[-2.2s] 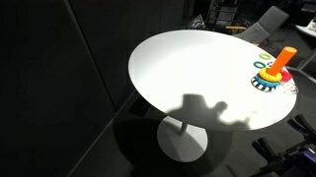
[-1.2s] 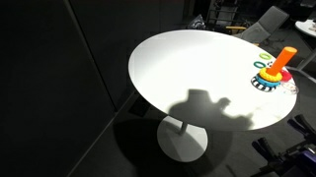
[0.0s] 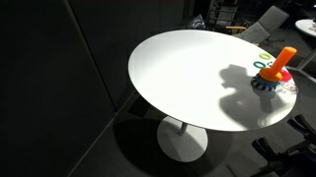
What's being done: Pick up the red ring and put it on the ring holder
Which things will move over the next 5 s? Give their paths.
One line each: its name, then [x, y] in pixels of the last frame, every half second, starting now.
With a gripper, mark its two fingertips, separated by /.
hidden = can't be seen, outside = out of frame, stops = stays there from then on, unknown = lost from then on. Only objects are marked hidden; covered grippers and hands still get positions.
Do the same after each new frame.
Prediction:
robot gripper: outside [301, 25]/[284, 20] [300, 26]/[282, 21] [299, 28]/[282, 24] [304, 30]/[287, 25] [307, 33]/[291, 27] [301, 43]/[286, 36] [298, 51]/[282, 43] [297, 55]/[282, 47] [295, 61]/[279, 52] [288, 69]/[274, 60]

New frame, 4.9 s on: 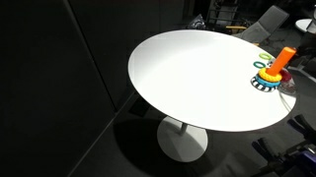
red ring: [283, 76] [283, 76] [283, 76] [283, 76] [282, 71] [281, 62] [279, 52] [284, 41] [291, 30] [295, 30] [297, 39]
robot gripper: [289, 68]/[274, 59] [286, 74]/[273, 65] [285, 75]/[275, 68] [283, 74]/[278, 70] [283, 69]/[280, 66] [284, 60]/[281, 57] [285, 51]/[282, 48] [291, 40]/[288, 37] [298, 29]/[295, 26] [303, 29]/[300, 26] [305, 38]/[302, 35]

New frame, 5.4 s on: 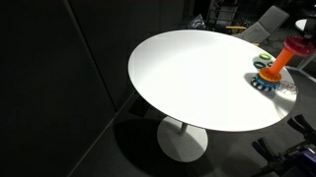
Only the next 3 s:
red ring: [299, 46] [297, 47] [294, 48] [292, 48] [287, 52] [278, 62] [273, 70]
robot gripper: [306, 45]/[303, 42] [304, 46]/[301, 43] [301, 47]/[298, 44] [300, 47]/[296, 43] [301, 46]/[294, 41] [305, 46]/[291, 40] [307, 45]/[289, 38]

